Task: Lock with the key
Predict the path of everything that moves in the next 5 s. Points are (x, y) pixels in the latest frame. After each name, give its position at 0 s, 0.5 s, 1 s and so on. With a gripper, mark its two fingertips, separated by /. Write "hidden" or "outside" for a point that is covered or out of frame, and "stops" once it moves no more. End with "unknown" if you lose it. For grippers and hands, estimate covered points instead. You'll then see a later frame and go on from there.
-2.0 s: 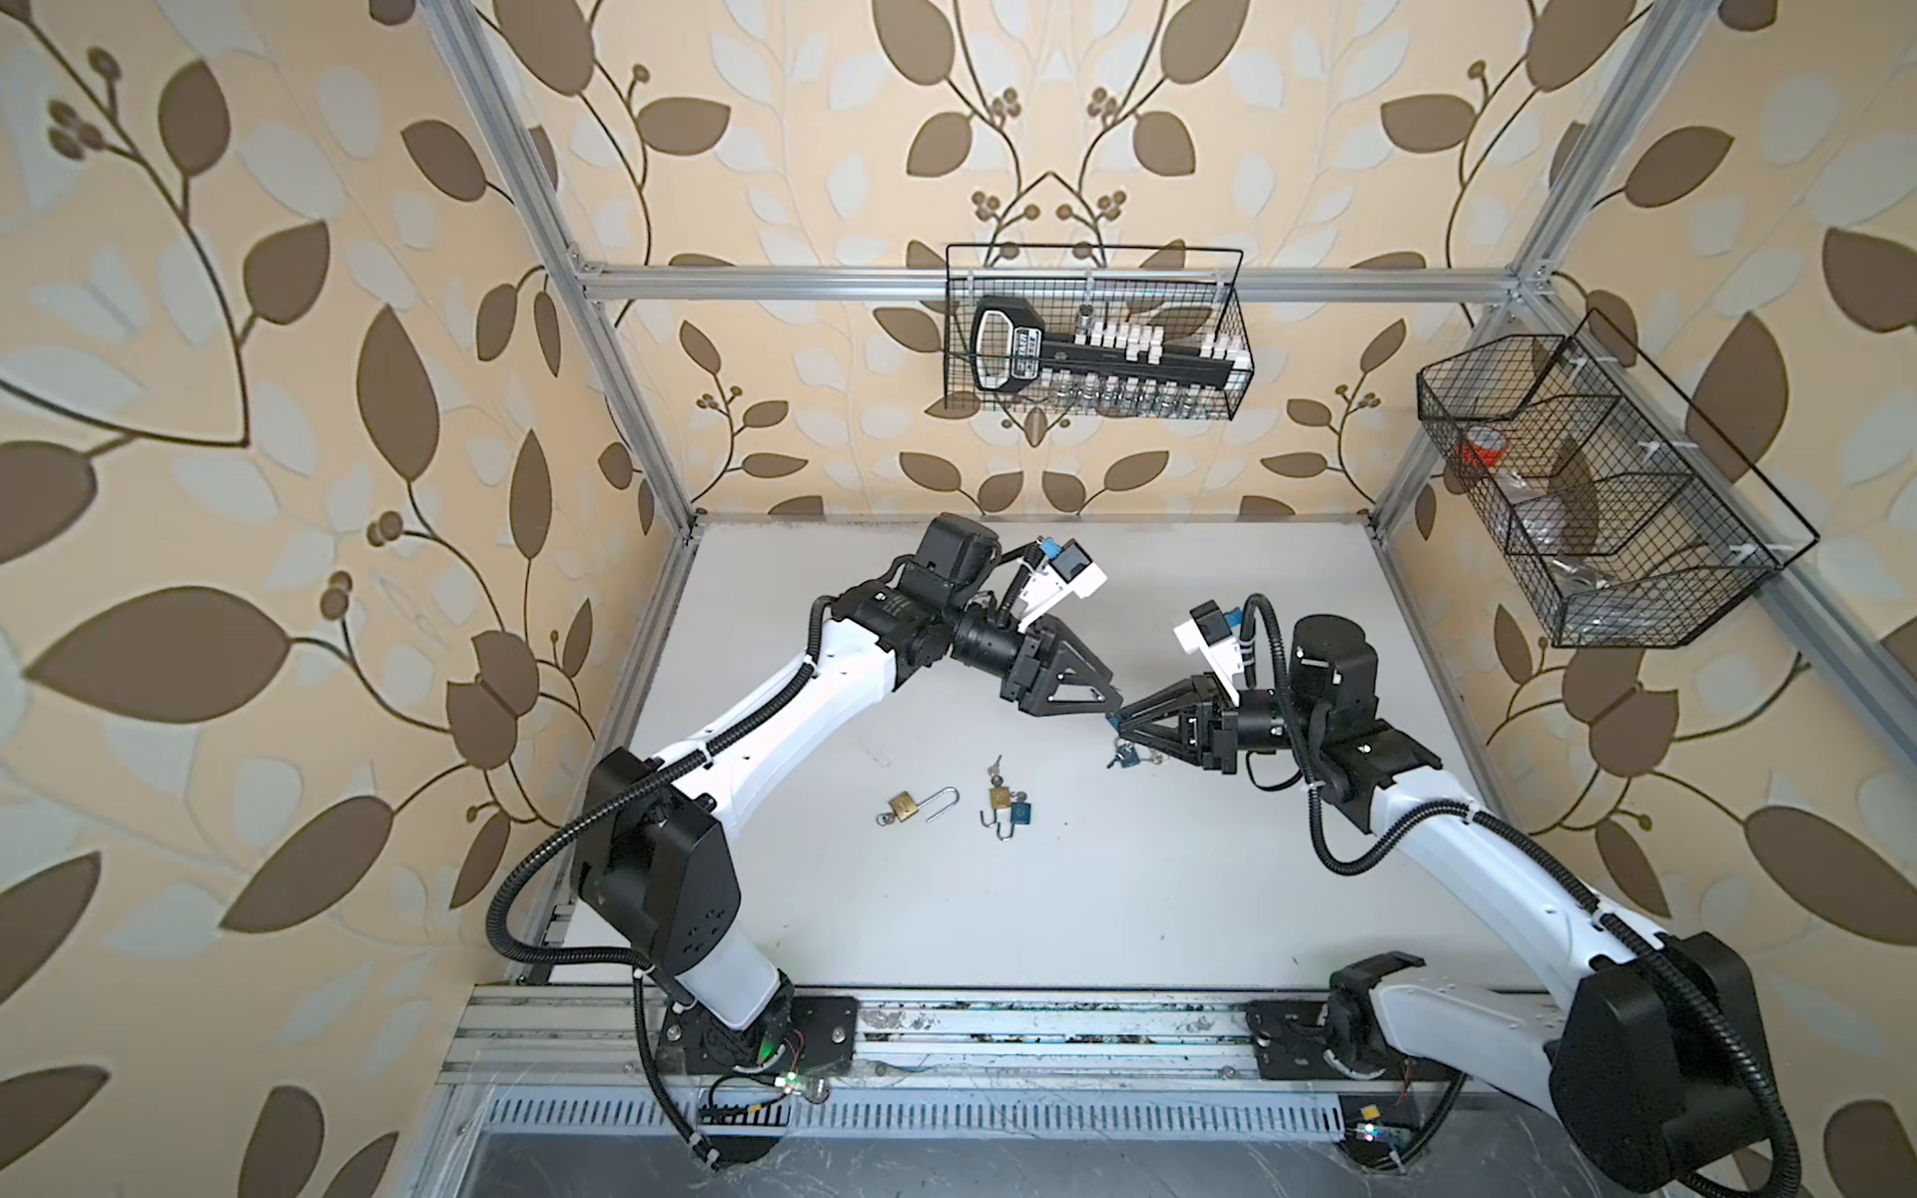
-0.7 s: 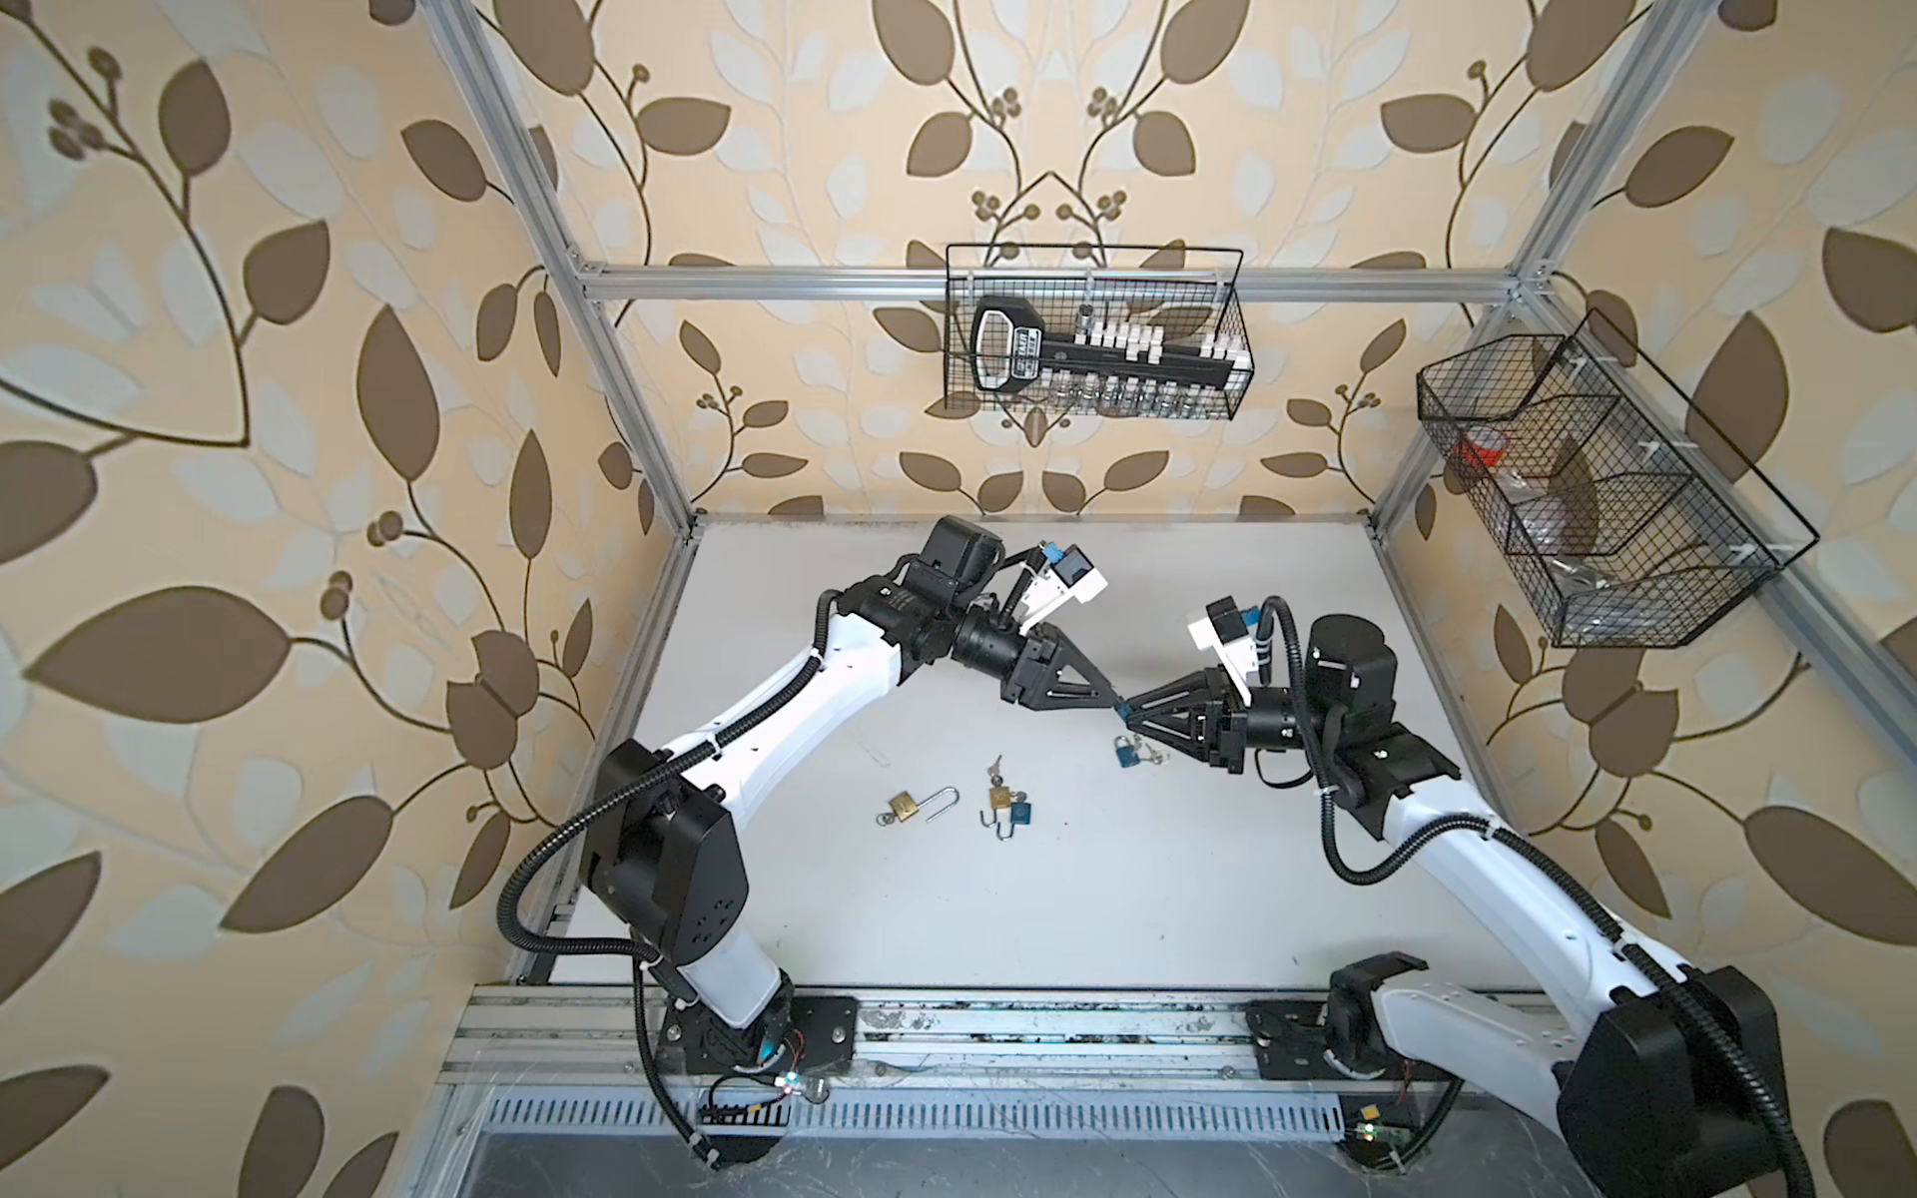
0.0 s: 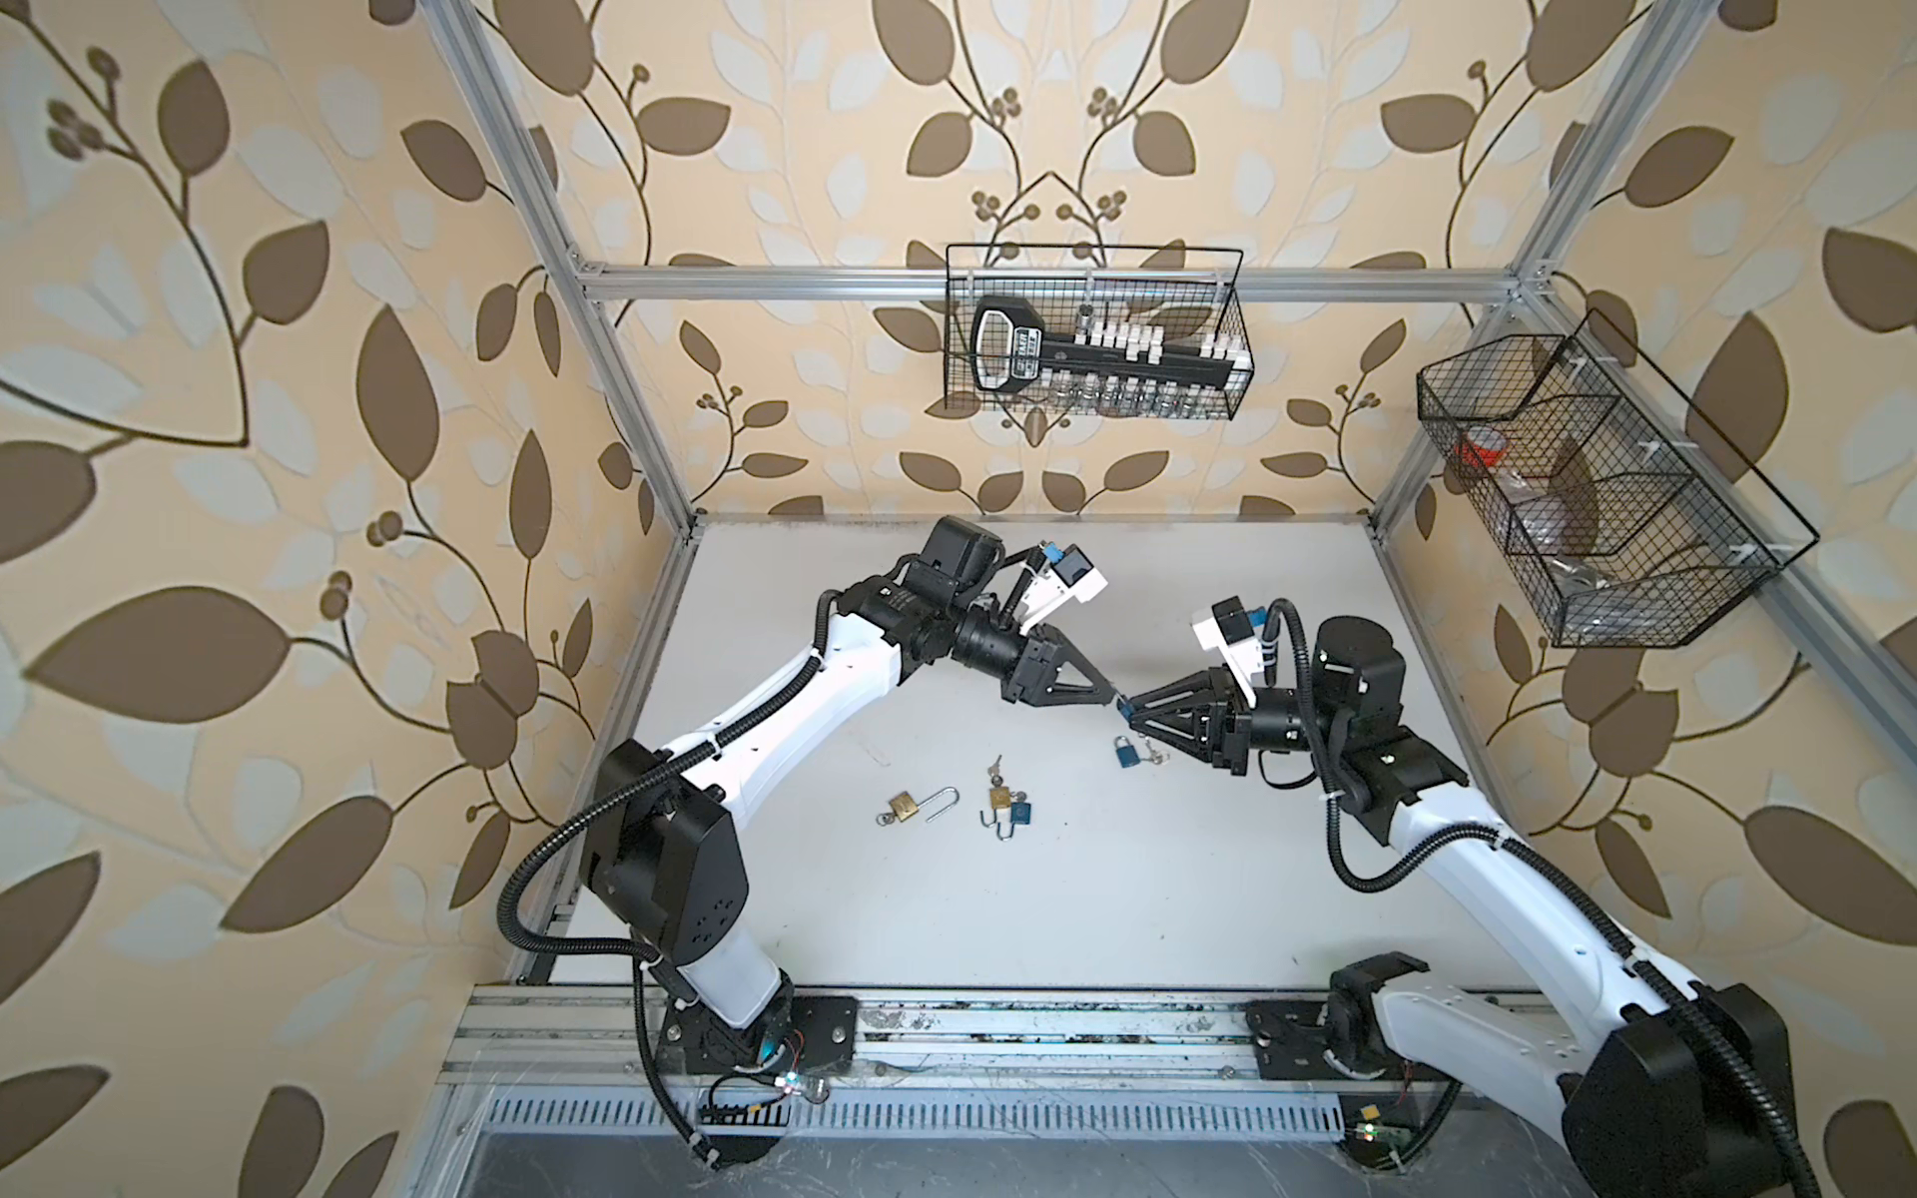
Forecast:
blue padlock: (1123, 704) (1124, 685) (1132, 662) (1156, 661) (1156, 656) (1153, 659) (1147, 669) (1140, 682) stops
robot's left gripper: (1110, 691)/(1112, 696) (1112, 679)/(1113, 680) (1119, 650)/(1120, 651) (1141, 650)/(1142, 651) (1139, 645)/(1139, 646) (1135, 645)/(1138, 651) (1119, 645)/(1132, 671) (1100, 655)/(1114, 690) (1114, 667)/(1125, 699) stops
robot's right gripper: (1132, 717)/(1132, 707) (1139, 704)/(1141, 682) (1174, 667)/(1175, 641) (1147, 672)/(1150, 643) (1154, 666)/(1156, 653) (1154, 671)/(1155, 664) (1150, 677)/(1150, 671) (1152, 690)/(1150, 684) stops

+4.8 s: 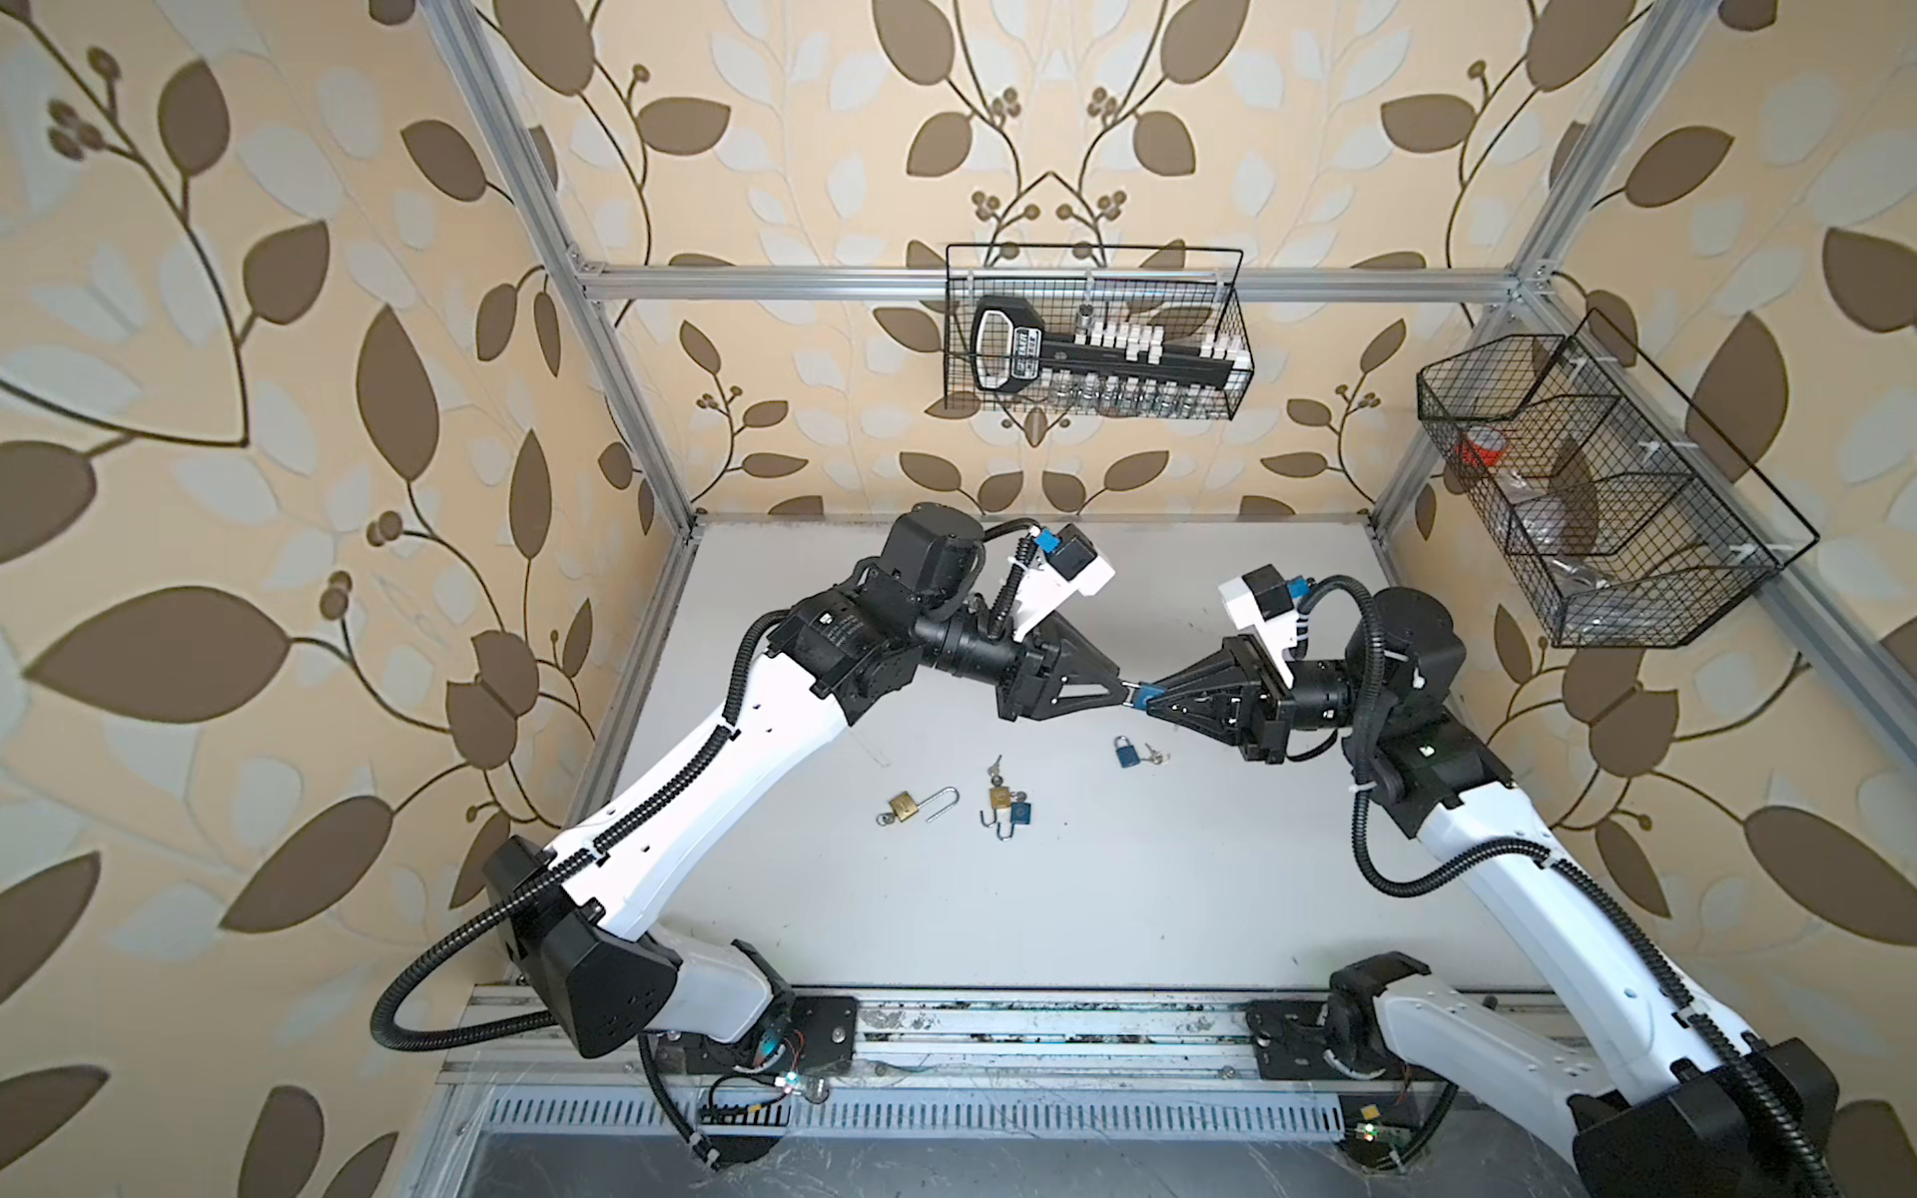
blue padlock: (1141, 695) (1141, 695) (1141, 696) (1141, 698) (1143, 695) (1132, 687) (1126, 684) (1126, 686) (1106, 674) (1103, 674) (1114, 686)
robot's left gripper: (1118, 676)/(1125, 695) (1119, 681)/(1122, 690) (1120, 686)/(1121, 689) (1133, 704)/(1134, 705) (1135, 693)/(1136, 695) (1110, 678)/(1111, 680) (1111, 683)/(1112, 685) (1111, 683)/(1112, 685) (1088, 668)/(1088, 670) (1089, 673)/(1089, 675) (1103, 686)/(1104, 688)

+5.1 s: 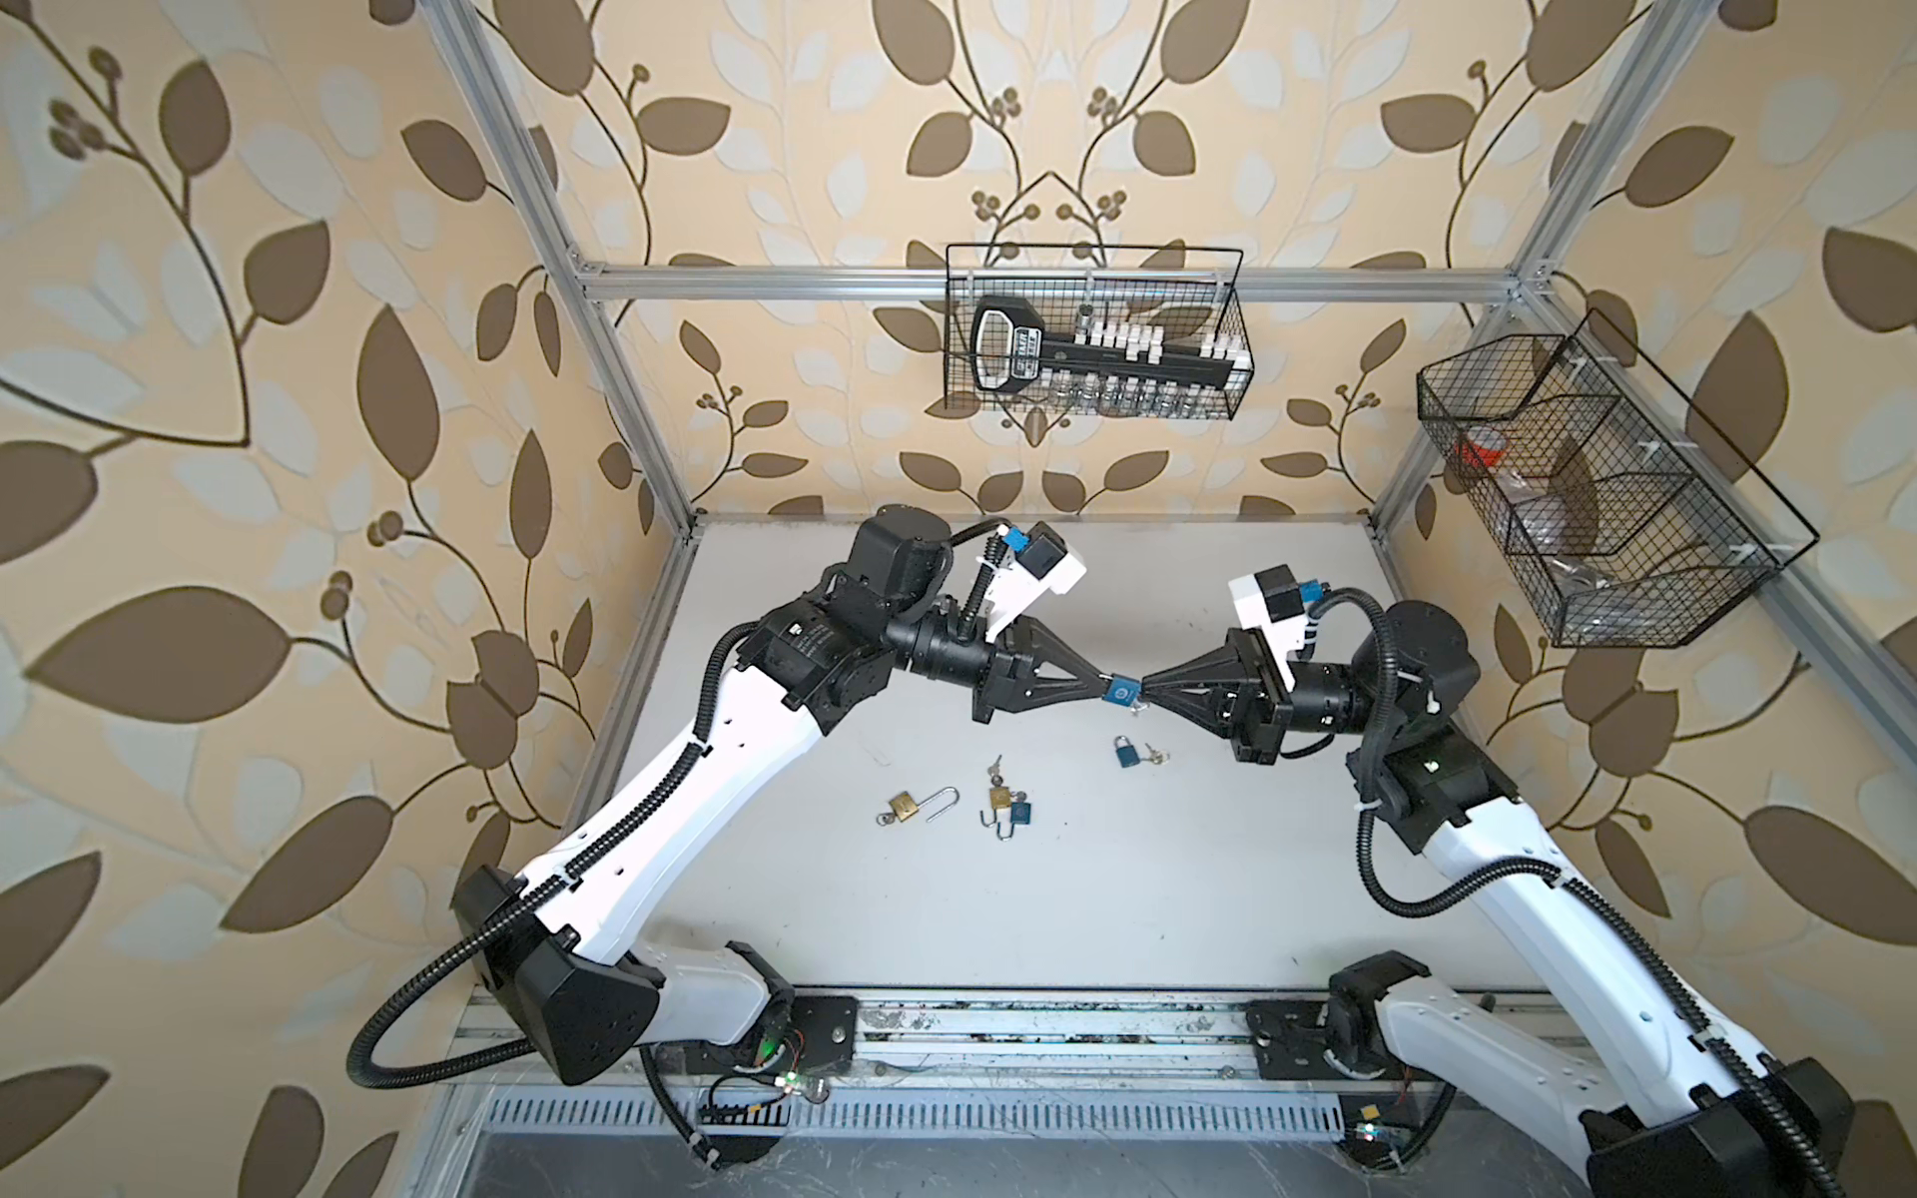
blue padlock: (1117, 689) (1111, 685) (1078, 668) (1089, 734) (1083, 774) (1069, 784) (1065, 786) stops
silver keys on ring: (1141, 701) (1142, 700) (1162, 680) (1206, 691) (1234, 710) (1235, 716) (1231, 719) (1195, 726) hidden hidden hidden
robot's left gripper: (1103, 685)/(1103, 687) (1096, 678)/(1096, 680) (1064, 664)/(1065, 666) (1091, 753)/(1092, 754) (1079, 771)/(1081, 773) (1070, 785)/(1071, 786) (1059, 770)/(1071, 786) (1037, 711)/(1069, 746) (973, 623)/(1027, 652) stops
robot's right gripper: (1144, 686)/(1144, 684) (1147, 687)/(1147, 686) (1175, 667)/(1175, 666) (1201, 694)/(1202, 694) (1248, 705)/(1249, 705) (1246, 706)/(1247, 706) (1238, 709)/(1238, 710) (1222, 702)/(1223, 702) (1132, 752)/(1133, 752) (1109, 785)/(1110, 785) (1093, 768)/(1094, 768)

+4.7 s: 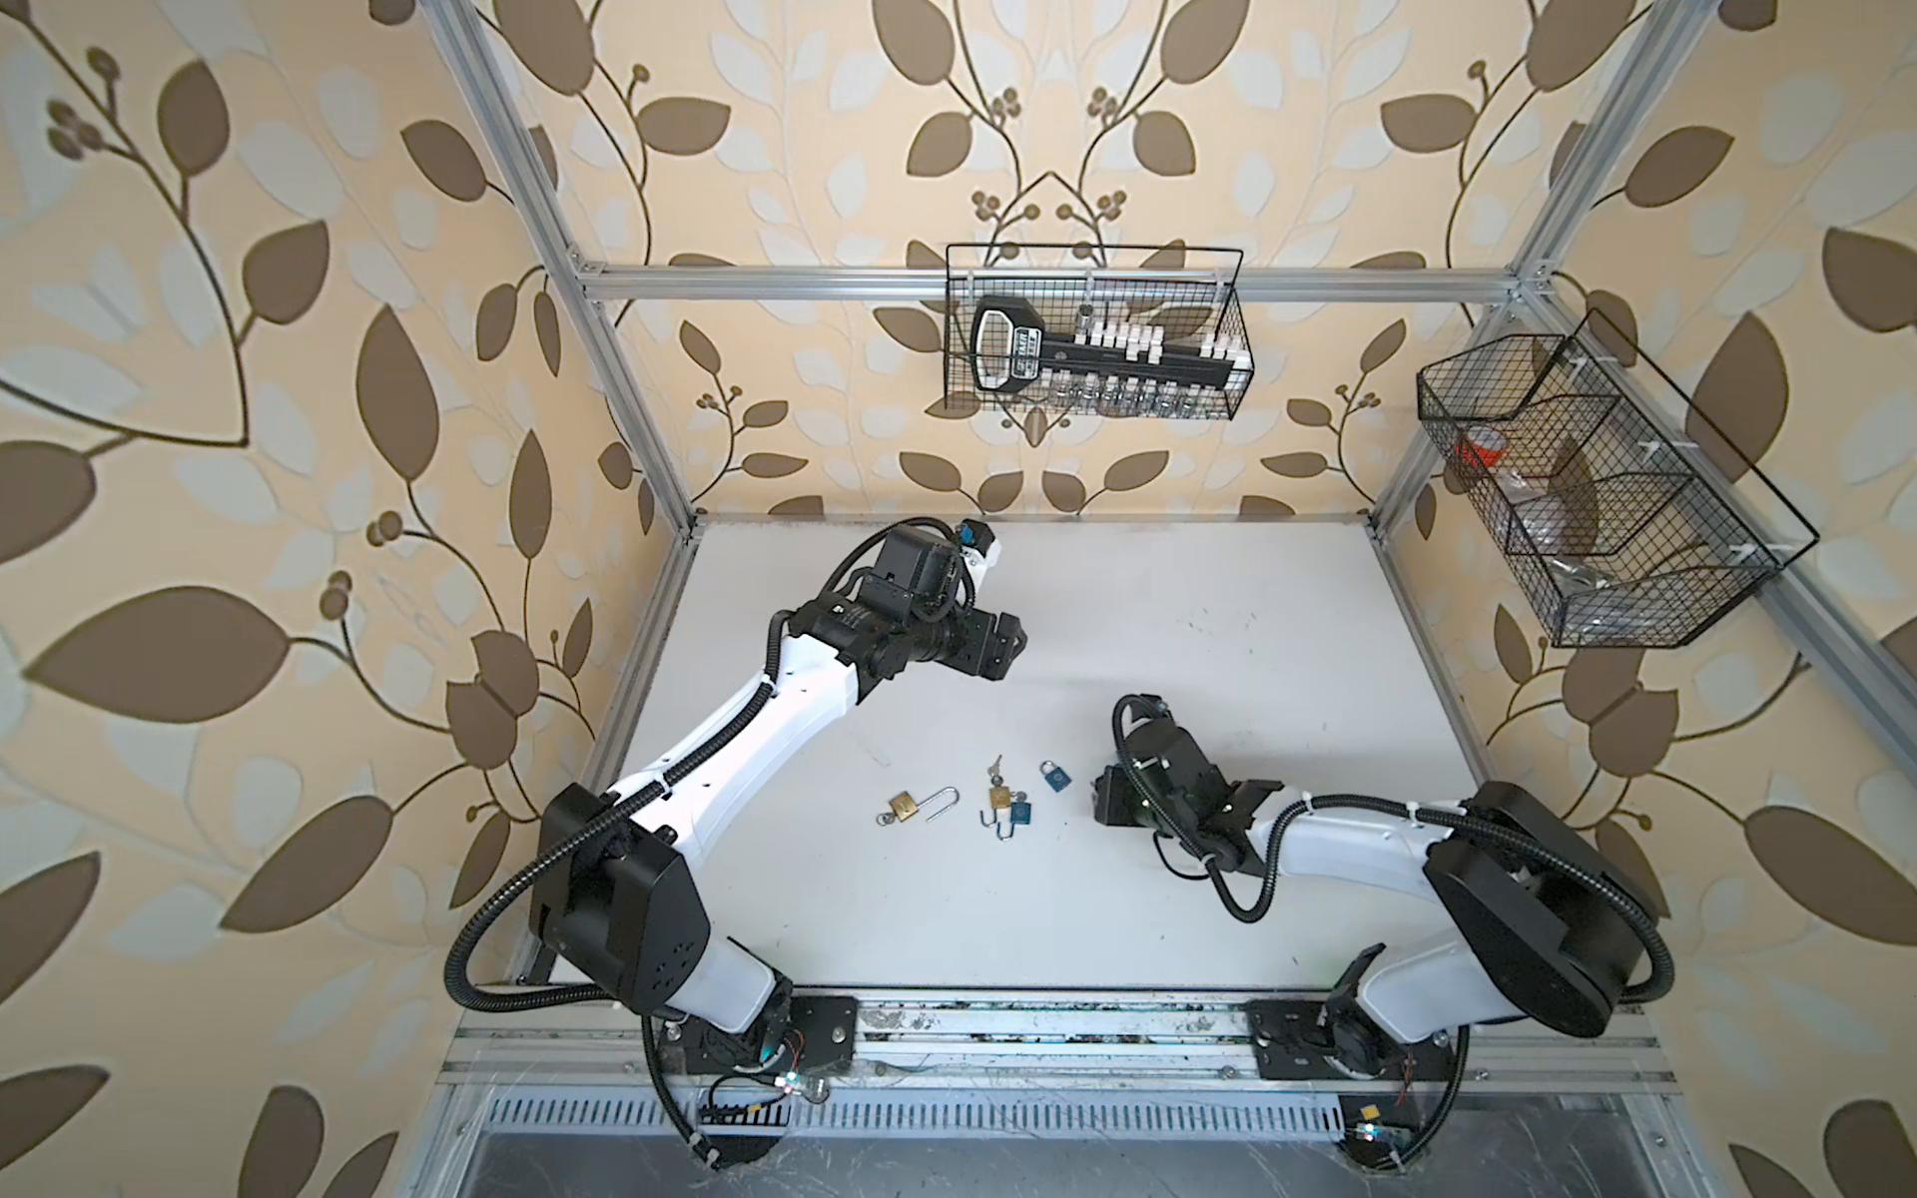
small brass padlock with keys: (997, 797) (997, 797) (997, 797) (997, 797) (973, 813) (940, 836) stops
robot's left gripper: (964, 621)/(1024, 643) (959, 619)/(1019, 640) (909, 602)/(966, 600) (899, 597)/(954, 591) (899, 598)/(953, 592) (897, 597)/(951, 590) (877, 630)/(935, 621) (864, 689)/(926, 680) stops
robot's right gripper: (1101, 783)/(1102, 783) (1089, 758)/(1099, 759) (1065, 750)/(1076, 749) (1019, 779)/(1022, 779) (991, 802)/(995, 800) (970, 833)/(995, 812) (1004, 800)/(1042, 782) (997, 807)/(1033, 792) (1006, 813)/(1038, 800) stops

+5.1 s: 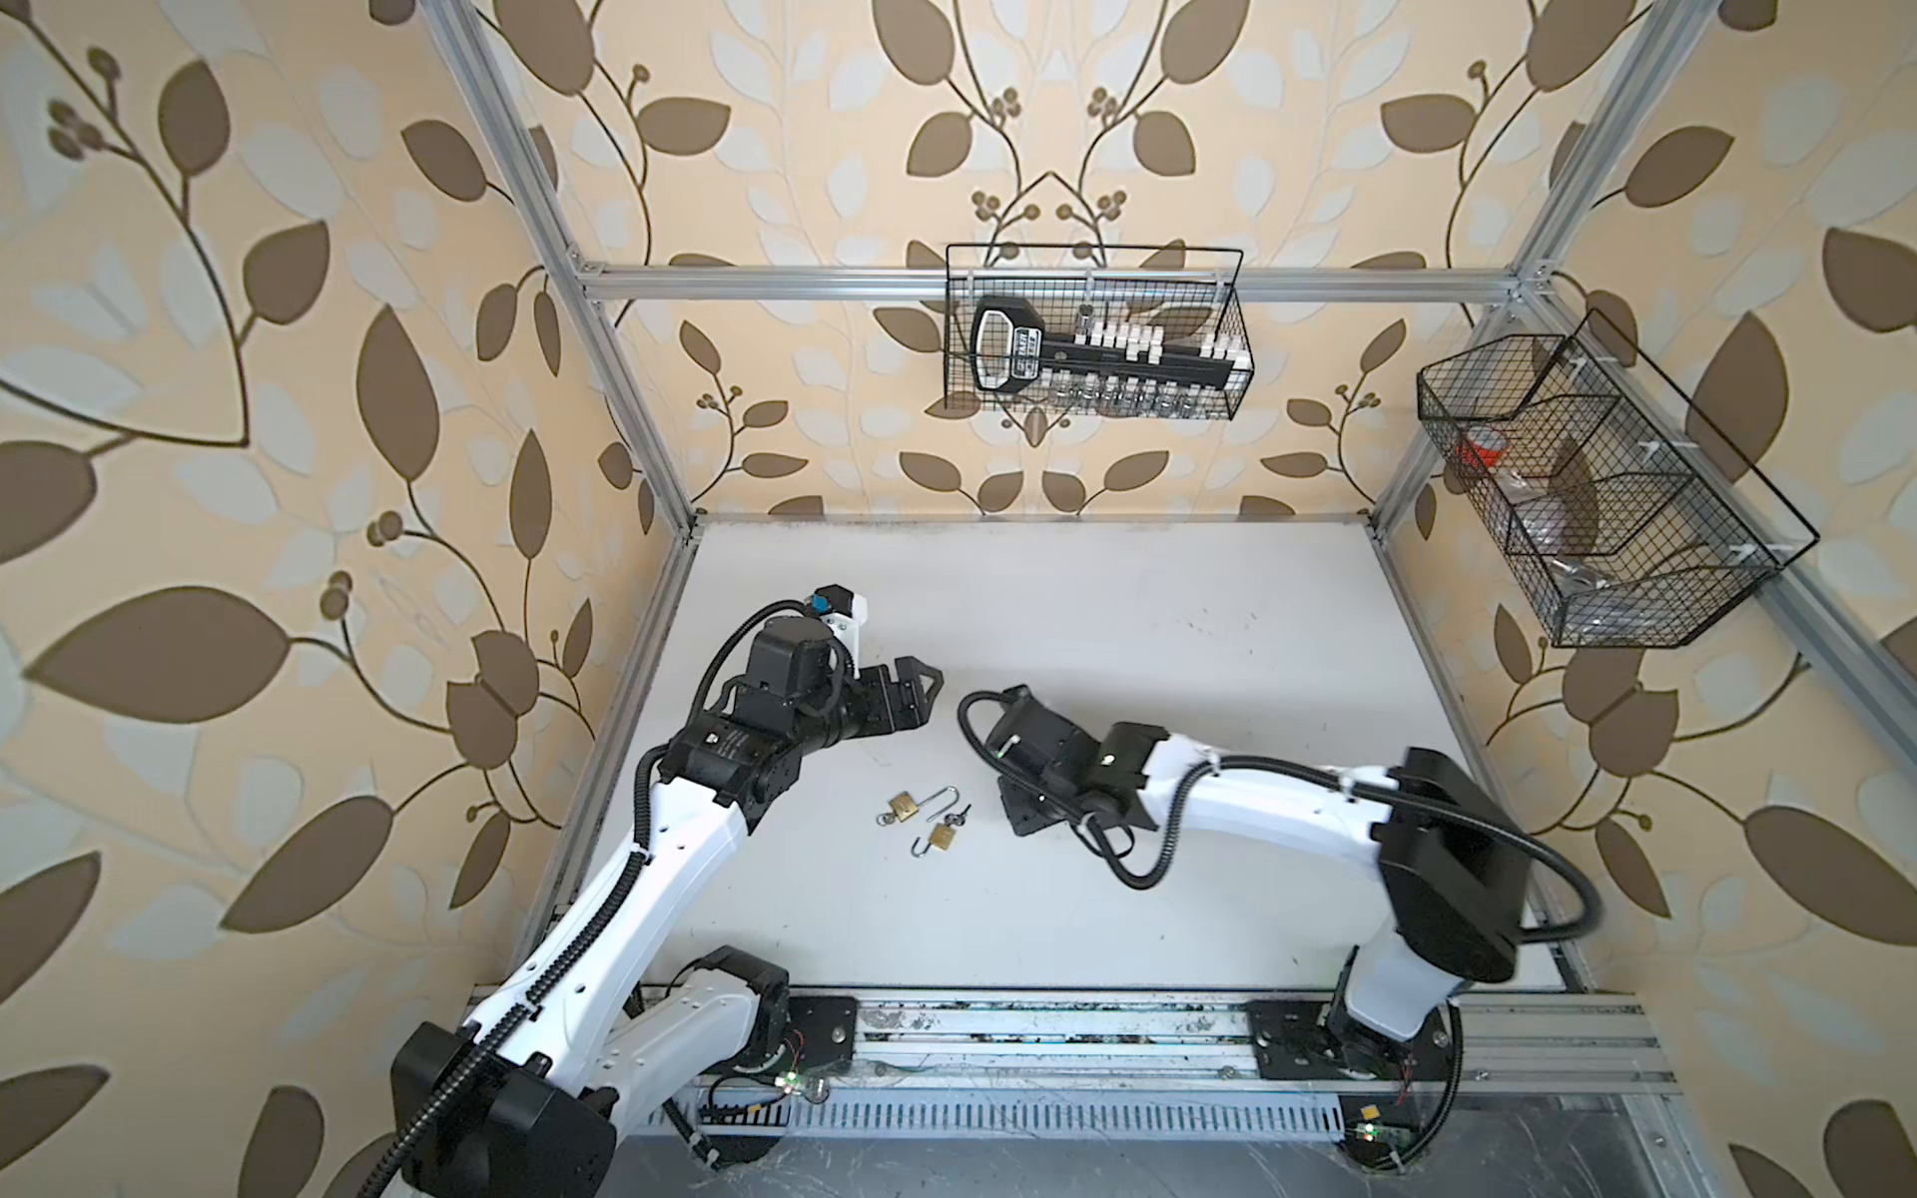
robot's left gripper: (876, 688)/(940, 678) (1012, 667)/(1076, 702) (1143, 678)/(1169, 760) (1187, 730)/(1188, 788) (1190, 708)/(1191, 754) (1188, 687)/(1191, 721) (1184, 693)/(1187, 726) (1175, 682)/(1178, 702) (1173, 680)/(1175, 688) (1168, 663)/(1170, 666) (1169, 661)/(1170, 664)
robot's right gripper: (1018, 795)/(1033, 790) (1132, 667)/(1144, 672) (1223, 677)/(1230, 686) (1190, 668)/(1197, 677) (1185, 680)/(1191, 689) (1185, 682)/(1191, 691) (1189, 678)/(1195, 688) (1189, 674)/(1195, 684) (1192, 668)/(1197, 679) stops

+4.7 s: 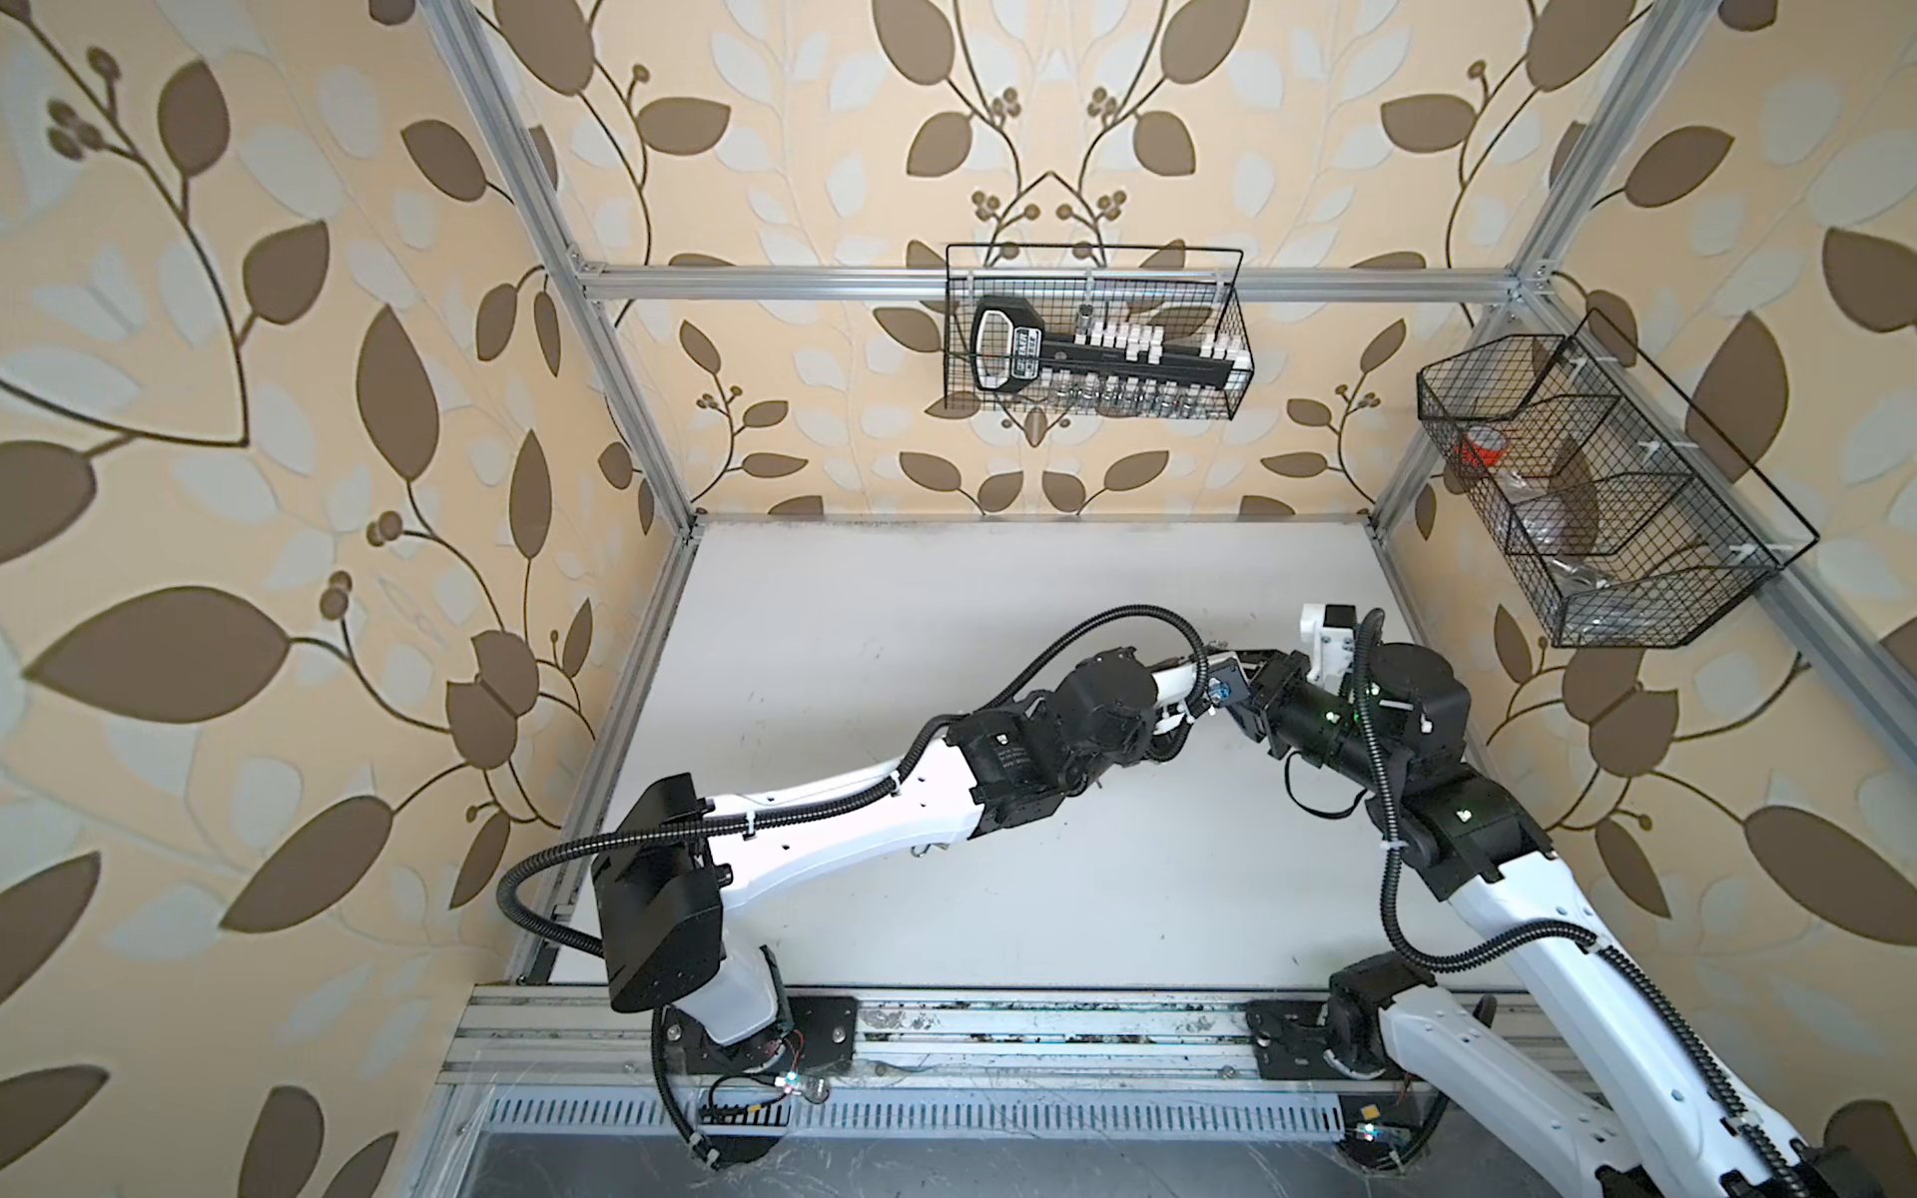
blue padlock with key: hidden hidden hidden (1111, 655) (1093, 708) (1109, 738) (1116, 742) (1132, 740) (1129, 725) (1126, 712) (1124, 707)
robot's left gripper: (1168, 660)/(1170, 664) (1165, 658)/(1167, 661) (1106, 626)/(1108, 628) (1092, 678)/(1094, 680) (1064, 728)/(1064, 730) (1077, 747)/(1078, 750) (1084, 749)/(1085, 752) (1091, 713)/(1096, 752) (1107, 704)/(1109, 735) (1112, 713)/(1112, 716) (1097, 698)/(1097, 701)
robot's right gripper: (1199, 657)/(1202, 668) (1196, 657)/(1202, 674) (1203, 645)/(1232, 671) (1186, 670)/(1235, 652) (1150, 733)/(1157, 672) (1125, 754)/(1116, 709) (1113, 750)/(1110, 740) (1142, 746)/(1140, 740) (1134, 723)/(1132, 718) (1132, 713)/(1130, 709) (1167, 732)/(1175, 657)

